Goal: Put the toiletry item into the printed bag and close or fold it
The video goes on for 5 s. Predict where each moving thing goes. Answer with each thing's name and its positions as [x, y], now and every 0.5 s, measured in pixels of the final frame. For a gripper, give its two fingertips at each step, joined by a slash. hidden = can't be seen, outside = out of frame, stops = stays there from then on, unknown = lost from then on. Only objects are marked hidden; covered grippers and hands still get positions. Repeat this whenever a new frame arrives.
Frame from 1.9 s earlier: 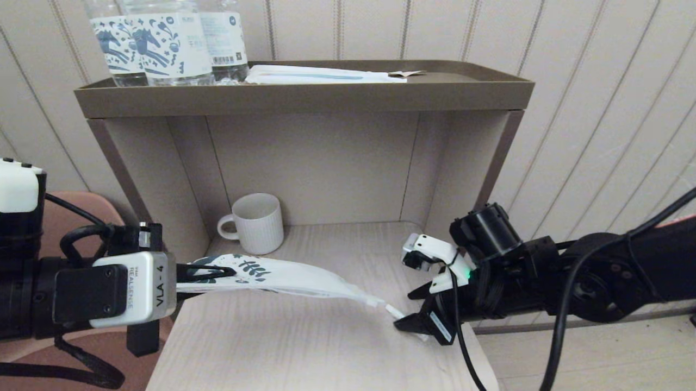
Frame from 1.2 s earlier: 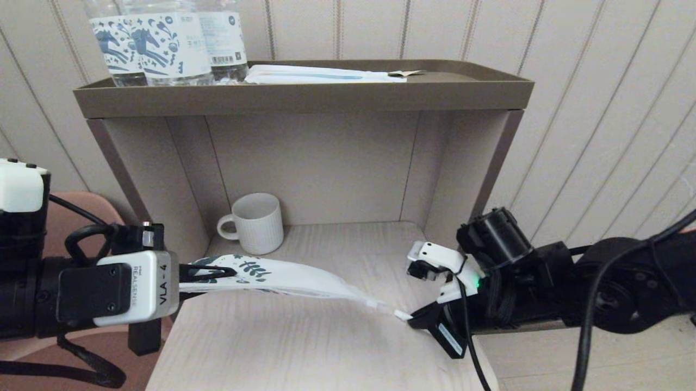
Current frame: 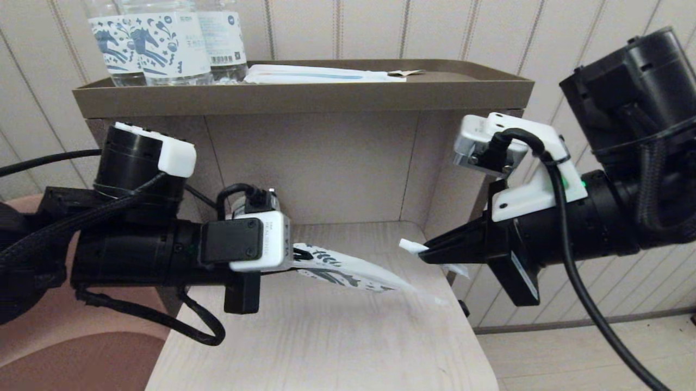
white zip bag with blue horse print: [350, 274] [355, 276] [356, 276] [351, 276] [346, 278] [341, 279] [342, 275] [344, 271] [346, 267] [344, 248] [341, 229]
small white toiletry packet: [434, 258] [421, 280] [410, 291] [400, 291] [387, 287] [374, 284] hidden hidden hidden hidden hidden
robot's left gripper: [313, 257]/[313, 259] [323, 258]/[323, 260] [323, 260]/[323, 262] [322, 262]/[322, 264] [321, 266]/[321, 268] [319, 271]/[319, 273] [318, 271]/[318, 273] [318, 270]/[318, 272] [320, 263]/[320, 265] [311, 253]/[311, 255] [306, 234]/[307, 235]
robot's right gripper: [423, 260]/[423, 258] [406, 284]/[406, 282] [401, 298]/[401, 296] [390, 297]/[391, 294] [381, 293]/[381, 291] [364, 289]/[365, 287] [356, 281]/[357, 279] [350, 299]/[364, 265] [360, 301]/[379, 247] [413, 316]/[427, 245] [469, 321]/[483, 254]

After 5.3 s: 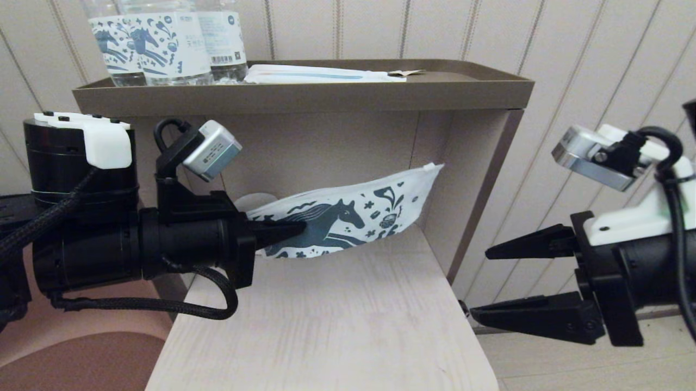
white zip bag with blue horse print: [340, 219] [342, 225] [348, 237] [354, 250] [357, 254] [358, 255] [359, 255] [357, 251] [357, 249] [358, 255] [361, 265]
robot's left gripper: [305, 223]/[306, 224] [304, 233]/[305, 234] [302, 245]/[303, 247] [305, 255]/[305, 257] [306, 257]/[306, 258] [306, 257]/[307, 259] [306, 256]/[306, 258] [301, 251]/[302, 253] [299, 252]/[299, 254] stops
robot's right gripper: [472, 322]/[487, 259] [461, 319]/[479, 257] [464, 318]/[483, 256] [469, 319]/[485, 254] [482, 327]/[495, 254] [479, 297]/[496, 237] [475, 300]/[493, 240] [481, 302]/[497, 241] [481, 293]/[498, 234] [489, 271]/[497, 246] [503, 261]/[504, 256]

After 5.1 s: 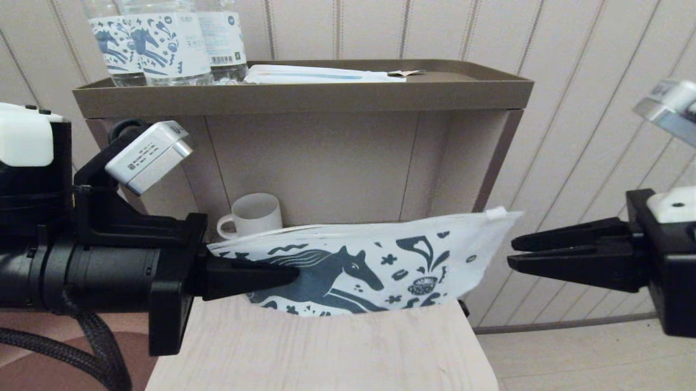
white zip bag with blue horse print: [361, 267] [371, 283] [380, 299] [375, 298] [364, 291] [363, 295] [368, 308] [373, 321] [378, 334] [386, 350] [394, 347]
robot's left gripper: [299, 268]/[299, 270] [299, 283]/[299, 284] [300, 306]/[300, 308] [302, 298]/[302, 300] [300, 298]/[300, 300] [299, 300]/[299, 301] [296, 319]/[296, 321] [293, 328]/[292, 331] [298, 334]/[297, 337] [294, 331]/[294, 334] [296, 322]/[292, 344]
robot's right gripper: [507, 265]/[511, 249] [495, 297]/[499, 249] [492, 337]/[480, 263] [484, 352]/[469, 264] [479, 364]/[464, 269] [474, 371]/[458, 270] outside/[460, 287] outside/[453, 289] outside/[454, 314] [466, 361]/[465, 355] [467, 363]/[466, 357]

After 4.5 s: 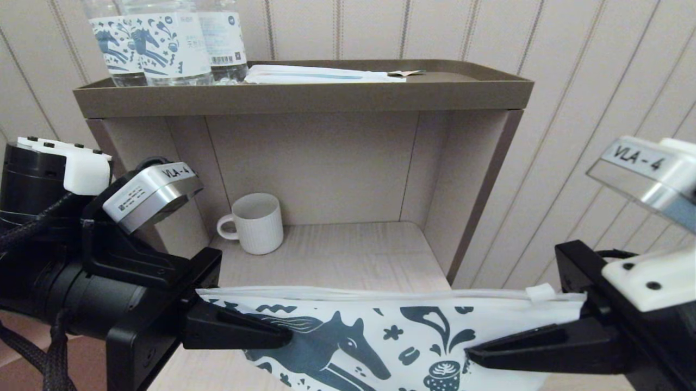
white zip bag with blue horse print: [386, 351] [394, 347] [401, 349] [398, 363] [359, 371] [310, 368] [271, 361] [262, 356] [259, 353] [257, 348] [259, 341]
robot's left gripper: [294, 331]/[294, 334] [297, 320]/[292, 347] [298, 295]/[284, 370] [283, 252]/[272, 328] [295, 233]/[287, 312] [307, 227]/[303, 300] [305, 222]/[300, 297] [305, 221]/[300, 296] [304, 225]/[299, 300] [304, 225]/[299, 301] [302, 230]/[298, 287]
robot's right gripper: [466, 361]/[465, 356] [467, 362]/[466, 357] [467, 365]/[465, 359] outside [407, 387]/[407, 382] [346, 383]/[346, 378] [297, 372]/[298, 367] [285, 368]/[286, 363] [280, 361]/[282, 356] stops

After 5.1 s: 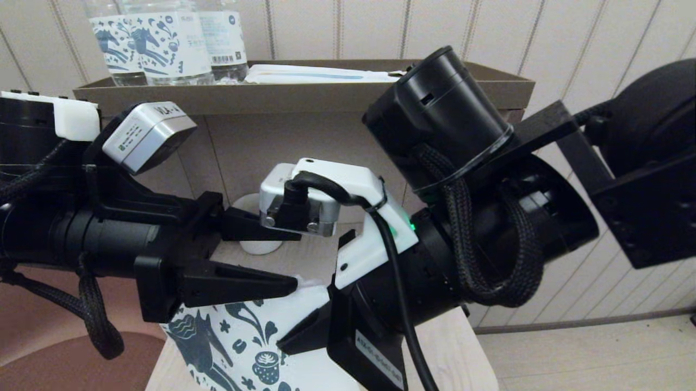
white zip bag with blue horse print: [259, 340] [261, 338] [264, 338] [263, 333] [265, 328] [266, 326] [266, 325] [264, 324] [260, 320] [268, 320] [275, 321]
robot's left gripper: [302, 233]/[298, 282] [300, 259]/[300, 260] [299, 258]/[299, 259] [301, 243]/[296, 279] [302, 235]/[295, 298] [305, 238]/[296, 315] [305, 238]/[294, 322] [303, 252]/[297, 297] [304, 269]/[303, 273] stops
robot's right gripper: [277, 356]/[278, 352] [276, 353]/[277, 348] [282, 353]/[284, 348] [279, 345]/[280, 341] [280, 339]/[281, 335] [280, 336]/[281, 332] [278, 334]/[279, 331] [277, 335]/[279, 332] [275, 333]/[276, 329] [282, 327]/[284, 323] [287, 326]/[288, 322]

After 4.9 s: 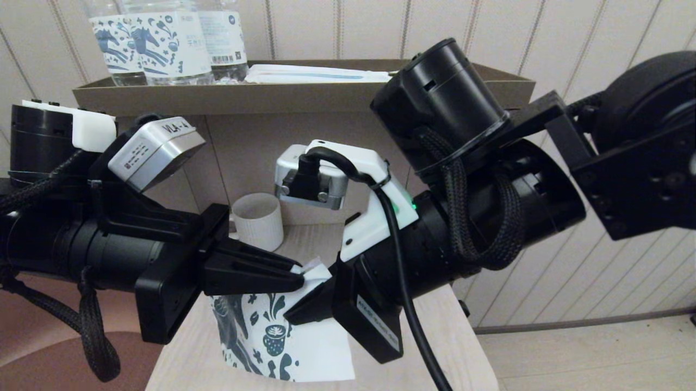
white zip bag with blue horse print: [274, 321] [280, 322] [292, 328] [304, 333] [324, 325] [355, 308] [389, 297] [420, 292] [446, 288] [458, 288] [453, 291]
robot's left gripper: [303, 271]/[302, 275] [297, 268]/[297, 272] [292, 263]/[292, 267] stops
robot's right gripper: [286, 325]/[287, 322] [292, 327]/[293, 323] [304, 330]/[305, 326] [319, 329]/[320, 324] [339, 318]/[339, 314] [377, 283]/[377, 279] [410, 271]/[410, 267] [450, 258]/[449, 254] [474, 257]/[474, 253] [488, 260]/[487, 256] [483, 275]/[482, 271]

